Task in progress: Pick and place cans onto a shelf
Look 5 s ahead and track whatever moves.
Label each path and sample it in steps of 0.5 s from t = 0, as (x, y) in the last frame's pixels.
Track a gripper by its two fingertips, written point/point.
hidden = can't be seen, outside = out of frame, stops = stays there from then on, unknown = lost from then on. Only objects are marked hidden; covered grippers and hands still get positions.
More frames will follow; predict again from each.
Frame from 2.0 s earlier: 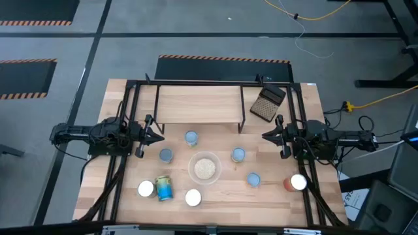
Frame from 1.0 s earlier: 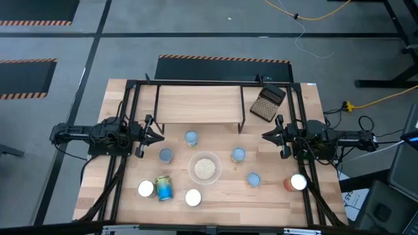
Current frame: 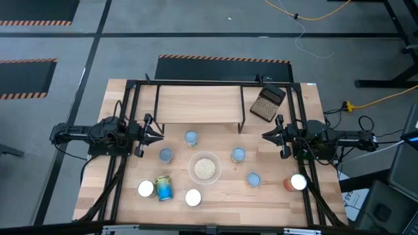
robot's left gripper: (164, 137)/(164, 139) (162, 127)/(161, 131) (161, 123)/(160, 128) (178, 131)/(177, 137) (181, 146)/(181, 152) (168, 155)/(168, 160) (167, 159)/(167, 164) (166, 159)/(166, 164) (166, 159)/(166, 161) (167, 159)/(167, 159) (176, 165)/(176, 165)

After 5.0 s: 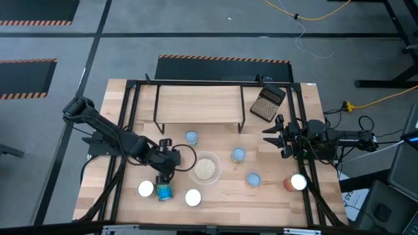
small can with grey-blue lid: hidden (184, 139) hidden hidden hidden hidden hidden hidden hidden hidden (168, 111)
robot's left gripper: (176, 165)/(176, 165) (182, 145)/(182, 146) (173, 123)/(173, 123) (172, 115)/(172, 115) (171, 115)/(171, 115) (172, 113)/(173, 115) (173, 112)/(174, 116) (175, 111)/(176, 115) (182, 110)/(184, 114) (193, 124)/(194, 129) (198, 134)/(200, 138)

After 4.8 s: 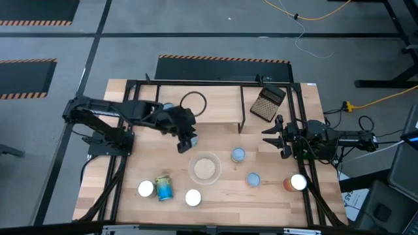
small can with red and white label: (191, 138) hidden hidden hidden hidden hidden hidden hidden hidden (196, 107) (183, 79)
robot's left gripper: (196, 131)/(197, 135) (200, 139)/(202, 143) (195, 139)/(197, 142) (195, 139)/(197, 142) (193, 139)/(195, 143) (194, 141)/(194, 142) (194, 142)/(194, 142) (194, 149)/(194, 149) (196, 141)/(196, 141) (198, 108)/(197, 108) (177, 80)/(177, 80)

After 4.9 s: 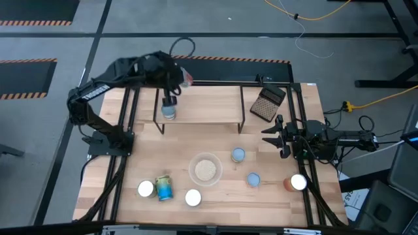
small can with red and white label: (184, 78) (178, 82) (172, 86) (167, 89) (166, 89) (166, 89) (166, 89) hidden (166, 89) stops
robot's left gripper: (181, 82)/(181, 82) (171, 82)/(171, 82) (168, 93)/(169, 93) (168, 92)/(169, 94) (168, 91)/(168, 94) (168, 88)/(169, 91) (173, 82)/(174, 85) (176, 107)/(176, 110) (184, 135)/(183, 139) (187, 144)/(187, 148) (185, 152)/(184, 156)
robot's right gripper: (262, 139)/(261, 132) (262, 139)/(261, 132) (262, 139)/(261, 132) (262, 139)/(261, 132) (262, 139)/(261, 132) (262, 139)/(261, 132) (262, 139)/(261, 132) (266, 136)/(265, 129) (266, 135)/(265, 128) (255, 151)/(252, 143) (239, 166)/(238, 158)

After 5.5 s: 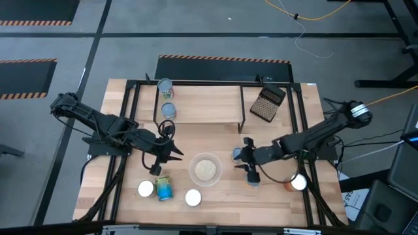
small can with green and yellow label: (238, 155) (238, 155) (238, 155) (237, 156) (229, 150) (215, 133) (199, 98) (186, 88) stops
robot's left gripper: (184, 155)/(183, 159) (184, 155)/(183, 159) (184, 155)/(183, 159) (181, 146)/(180, 150) (167, 149)/(166, 153) (169, 153)/(168, 157) stops
robot's right gripper: (234, 167)/(234, 160) (234, 165)/(235, 158) (234, 163)/(235, 157) (234, 161)/(234, 160) (231, 166)/(231, 165) (215, 139)/(215, 138) (201, 104)/(201, 104) (186, 91)/(186, 91) (185, 94)/(185, 93) stops

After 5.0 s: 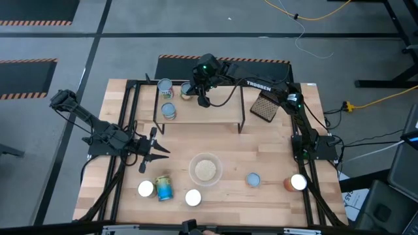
robot's right gripper: (187, 95)/(187, 93) (187, 95)/(187, 93) (187, 96)/(186, 91) (188, 94)/(187, 89) (216, 127)/(214, 123) (233, 170)/(231, 166) (253, 185)/(252, 179) (264, 186)/(261, 181) (261, 184)/(257, 179) (262, 184)/(258, 180) (255, 184)/(255, 184)

